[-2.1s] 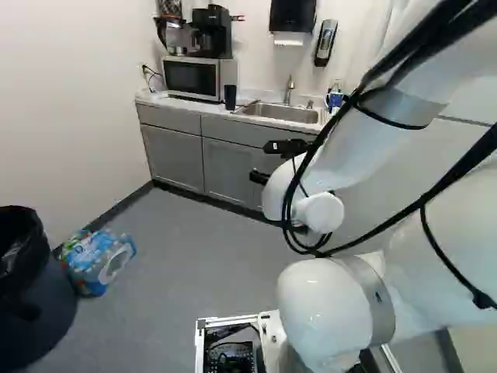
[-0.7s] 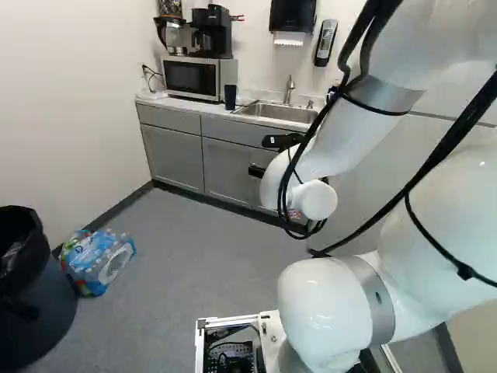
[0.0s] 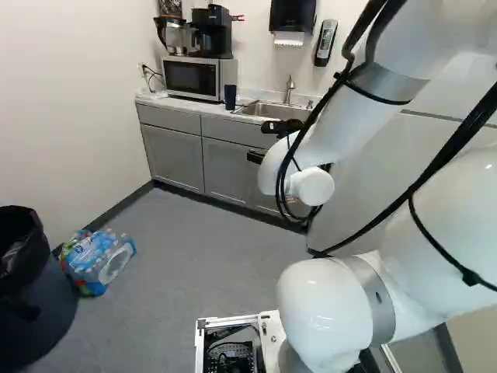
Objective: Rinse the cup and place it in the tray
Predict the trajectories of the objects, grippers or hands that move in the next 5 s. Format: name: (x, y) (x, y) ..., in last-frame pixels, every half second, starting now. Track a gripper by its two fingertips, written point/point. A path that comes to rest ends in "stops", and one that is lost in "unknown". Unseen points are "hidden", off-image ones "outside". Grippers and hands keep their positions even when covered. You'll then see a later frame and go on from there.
black robot gripper: (251, 152)/(285, 158) (252, 141)/(286, 148) (252, 132)/(286, 138) (252, 124)/(286, 130) (252, 117)/(286, 123) (252, 110)/(286, 115) (252, 102)/(286, 107) (252, 94)/(286, 100) (252, 87)/(286, 93) (252, 81)/(286, 86) (252, 74)/(286, 79)

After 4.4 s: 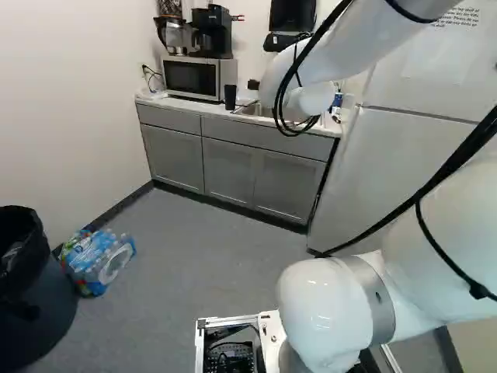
black robot gripper: (252, 82)/(286, 87) (252, 76)/(286, 80) (252, 69)/(287, 74) (253, 62)/(287, 67) (253, 57)/(287, 61) (253, 53)/(287, 57) (253, 50)/(287, 53) stops

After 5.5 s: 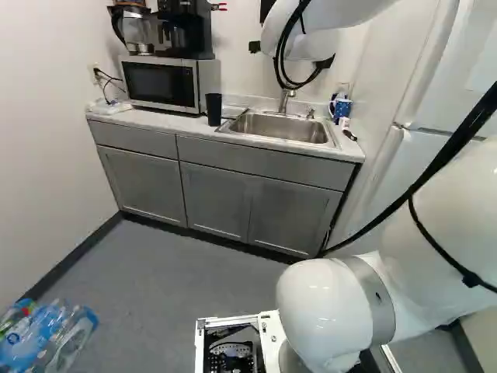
black robot gripper: (253, 47)/(287, 51) (253, 47)/(287, 51) (253, 47)/(287, 51) (253, 47)/(287, 51) (252, 47)/(287, 51) (252, 49)/(286, 52) (250, 54)/(284, 57) (251, 59)/(285, 62) (253, 65)/(285, 68) (254, 71)/(286, 73) (255, 76)/(286, 78)

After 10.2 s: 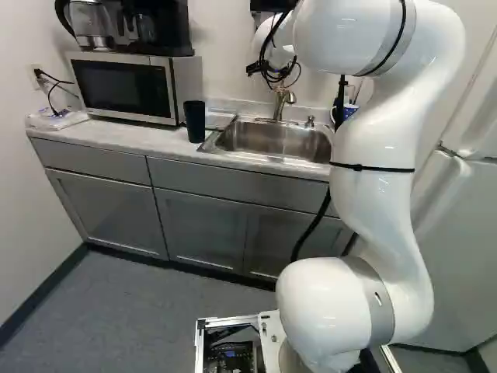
black robot gripper: (250, 75)/(280, 76) (248, 75)/(279, 77) (250, 76)/(281, 77) (252, 77)/(284, 78) (254, 78)/(286, 80) (255, 82)/(289, 84) (258, 86)/(292, 89) (261, 93)/(296, 95) (264, 100)/(299, 102) (266, 106)/(301, 109) (267, 113)/(302, 115)

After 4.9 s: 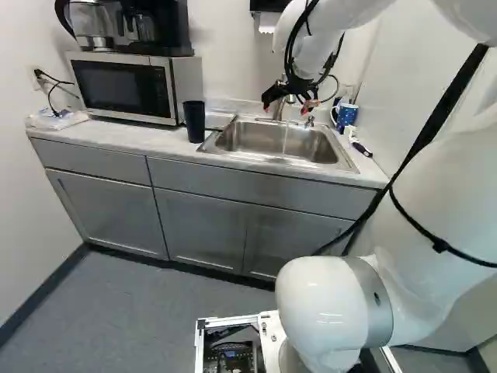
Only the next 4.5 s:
black robot gripper: (267, 112)/(302, 114) (266, 115)/(301, 117) (259, 115)/(294, 117) (246, 115)/(281, 115) (233, 116)/(268, 115) (219, 116)/(254, 114) (206, 117)/(241, 113) (199, 120)/(234, 115) (198, 124)/(232, 119) (197, 128)/(230, 123)

